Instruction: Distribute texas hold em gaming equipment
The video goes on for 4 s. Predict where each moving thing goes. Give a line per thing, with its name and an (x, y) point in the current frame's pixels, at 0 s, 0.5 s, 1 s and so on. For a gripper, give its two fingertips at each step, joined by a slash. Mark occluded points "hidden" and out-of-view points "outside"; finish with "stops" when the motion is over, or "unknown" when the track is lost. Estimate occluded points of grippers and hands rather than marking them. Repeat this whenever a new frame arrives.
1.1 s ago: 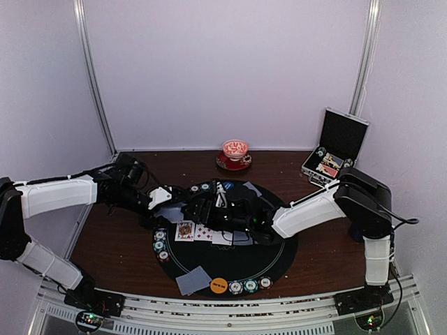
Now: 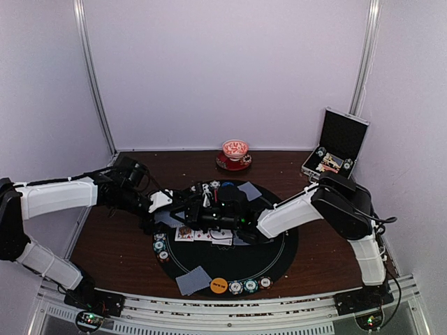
blue-backed card deck: (170, 217) (232, 210) (279, 205) (290, 213) (288, 213) (284, 213) stops
robot's left gripper: (174, 210)/(174, 233) (174, 203)/(174, 231) (172, 200)/(174, 227) (172, 198)/(174, 226) (172, 199)/(174, 226) (172, 199)/(174, 226) (172, 198)/(174, 226) (161, 187)/(167, 213) (116, 158)/(135, 180)
robot's right gripper: (173, 214)/(174, 214) (234, 202)/(234, 203) (289, 200)/(289, 201) (293, 214)/(294, 215) (290, 211)/(293, 215) (289, 204)/(296, 211) (301, 197)/(314, 208) (302, 180)/(326, 190) (299, 181)/(328, 182)

